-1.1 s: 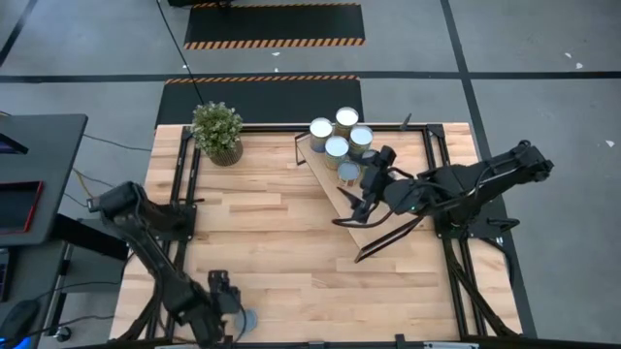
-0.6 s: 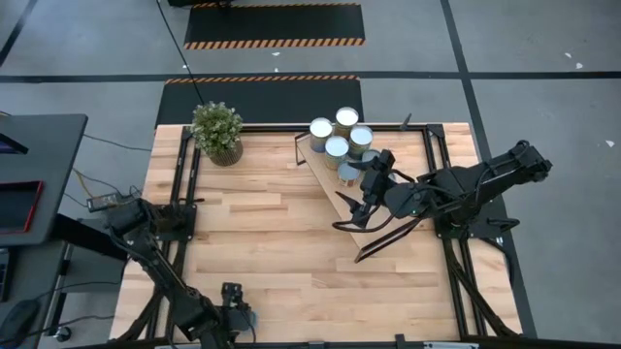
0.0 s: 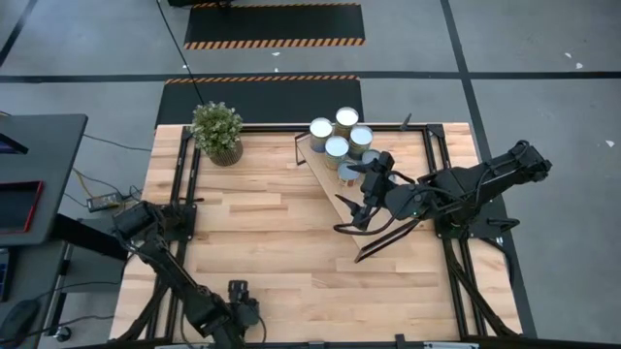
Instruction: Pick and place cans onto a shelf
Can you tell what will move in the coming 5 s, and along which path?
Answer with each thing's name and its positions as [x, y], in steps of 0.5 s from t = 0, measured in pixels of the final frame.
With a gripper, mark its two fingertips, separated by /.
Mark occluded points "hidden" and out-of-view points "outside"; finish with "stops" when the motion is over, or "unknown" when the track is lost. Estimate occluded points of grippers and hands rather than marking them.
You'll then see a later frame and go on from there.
robot's left gripper: [250, 305]/[248, 327] [276, 264]/[281, 283] [314, 208]/[319, 227] [341, 196]/[347, 213] [354, 195]/[361, 215] [351, 196]/[357, 219] [358, 191]/[353, 215] [360, 177]/[357, 201] [341, 185]/[341, 207] [319, 197]/[318, 211] [304, 203]/[303, 216]
robot's right gripper: [336, 194]/[349, 167] [362, 167]/[378, 146] [383, 150]/[400, 129] [387, 141]/[405, 122] [385, 142]/[403, 124] [384, 143]/[402, 125] [383, 144]/[401, 126] [384, 149]/[401, 130] [401, 176]/[416, 157] [394, 185]/[408, 166] [390, 179]/[405, 161]

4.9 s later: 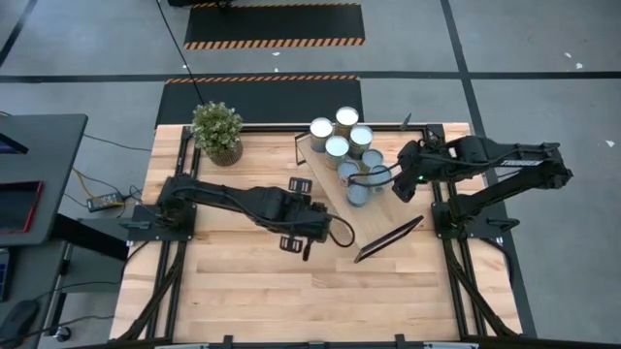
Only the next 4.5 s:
robot's left gripper: [308, 204]/[306, 216] [280, 203]/[282, 216] [262, 210]/[265, 220] [245, 186]/[248, 192] [243, 178]/[243, 178] [234, 170]/[234, 170] [238, 172]/[238, 172] stops
robot's right gripper: [393, 180]/[408, 162] [376, 189]/[385, 171] [384, 206]/[378, 192] [399, 187]/[390, 179] [407, 171]/[398, 165] [412, 150]/[407, 147] [420, 134]/[423, 135] [433, 132]/[438, 133] stops

